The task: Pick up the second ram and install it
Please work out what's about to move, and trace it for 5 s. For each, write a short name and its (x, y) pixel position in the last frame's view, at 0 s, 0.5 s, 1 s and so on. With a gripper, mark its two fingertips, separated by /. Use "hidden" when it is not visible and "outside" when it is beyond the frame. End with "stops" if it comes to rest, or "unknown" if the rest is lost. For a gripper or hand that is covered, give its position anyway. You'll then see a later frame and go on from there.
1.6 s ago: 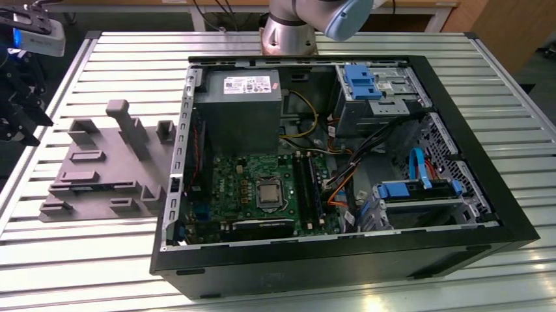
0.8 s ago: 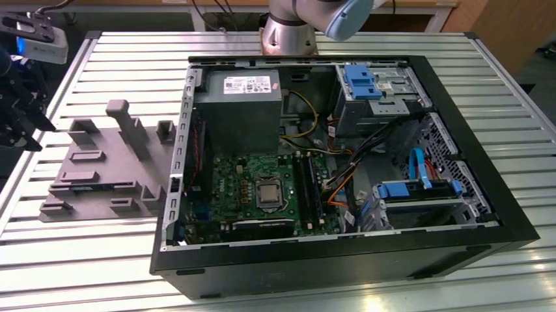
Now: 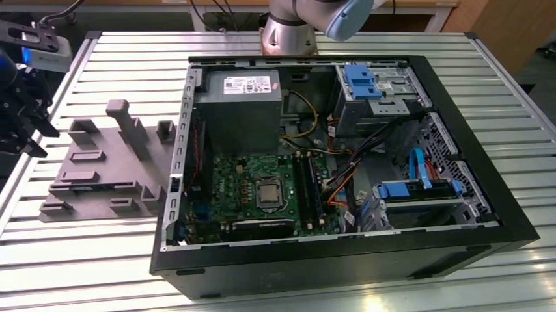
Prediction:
gripper: (56, 142)/(45, 161) (60, 143)/(49, 162) (63, 147)/(53, 165) (63, 147)/(53, 166) (63, 147)/(53, 166) (64, 149)/(54, 168) (65, 150)/(55, 169) (65, 150)/(55, 169) (66, 152)/(57, 170) (69, 156)/(60, 174) (71, 158)/(62, 177)

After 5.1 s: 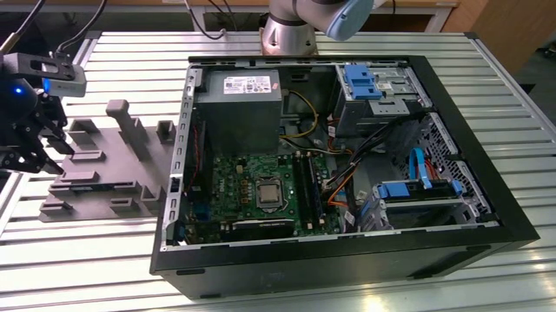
gripper: (71, 158)/(62, 177) (71, 158)/(62, 177) (71, 158)/(62, 177) (72, 160)/(63, 178) (74, 162)/(65, 181) (74, 163)/(65, 181) (74, 164)/(65, 182) (76, 168)/(68, 186) (81, 171)/(72, 189) (84, 174)/(76, 192) (87, 177)/(80, 195)

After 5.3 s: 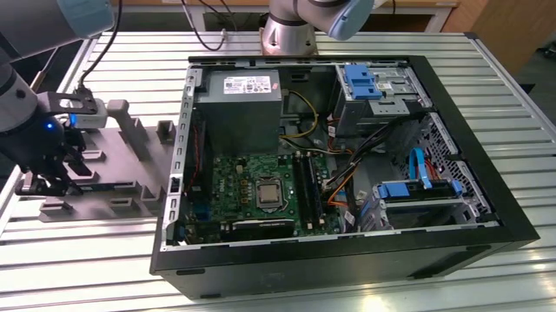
gripper: (88, 179)/(81, 196) (90, 180)/(83, 198) (89, 183)/(84, 196) (92, 184)/(87, 197) (94, 185)/(89, 198) (95, 188)/(91, 196) stops

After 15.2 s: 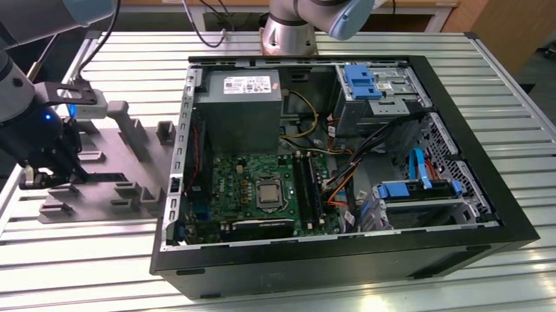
dark RAM stick: (83, 178) (82, 177) (81, 176) (81, 175) (80, 174) (79, 174) (78, 172) (77, 171) stops
gripper: (85, 183)/(84, 185) (84, 182)/(83, 184) (83, 181)/(83, 183) (83, 180)/(82, 182) (82, 179)/(81, 182) (81, 179)/(80, 181) (80, 178)/(79, 180) (79, 177)/(78, 179) (78, 176)/(77, 178) stops

